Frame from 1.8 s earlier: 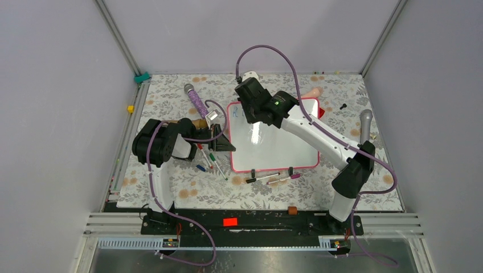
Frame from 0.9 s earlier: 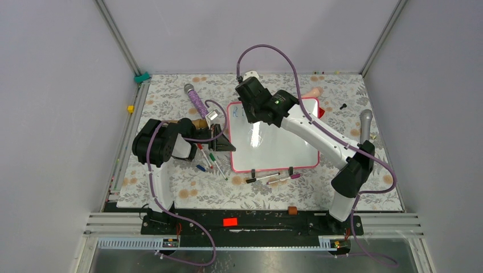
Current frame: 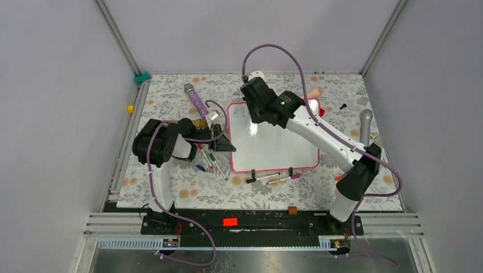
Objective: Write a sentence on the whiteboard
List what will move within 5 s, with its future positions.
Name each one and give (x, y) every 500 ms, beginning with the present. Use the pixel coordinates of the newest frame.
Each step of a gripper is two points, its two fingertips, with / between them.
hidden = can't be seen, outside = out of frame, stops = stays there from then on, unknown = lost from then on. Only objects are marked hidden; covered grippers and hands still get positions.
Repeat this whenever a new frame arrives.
robot's right gripper: (257, 114)/(258, 114) (259, 111)/(261, 111) (259, 111)/(261, 111) (258, 111)/(259, 111) (257, 113)/(258, 113) (258, 116)/(259, 116) (259, 110)/(260, 109) (258, 106)/(259, 106) (260, 113)/(261, 112) (262, 116)/(263, 115) (268, 113)/(269, 112)

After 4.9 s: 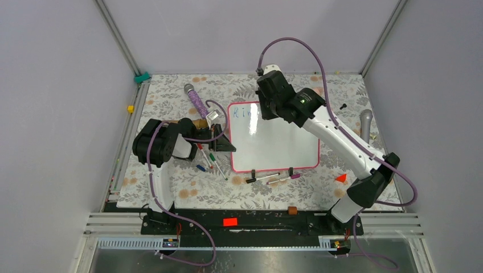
robot's right gripper: (265, 111)/(266, 110) (277, 119)/(279, 119) (277, 118)/(279, 118) (278, 117)/(279, 117) (277, 115)/(279, 114) (280, 114)/(281, 113) (282, 118)/(283, 118) (283, 115)/(284, 114) (276, 117)/(277, 117) (269, 116)/(270, 116) (267, 117)/(268, 116)

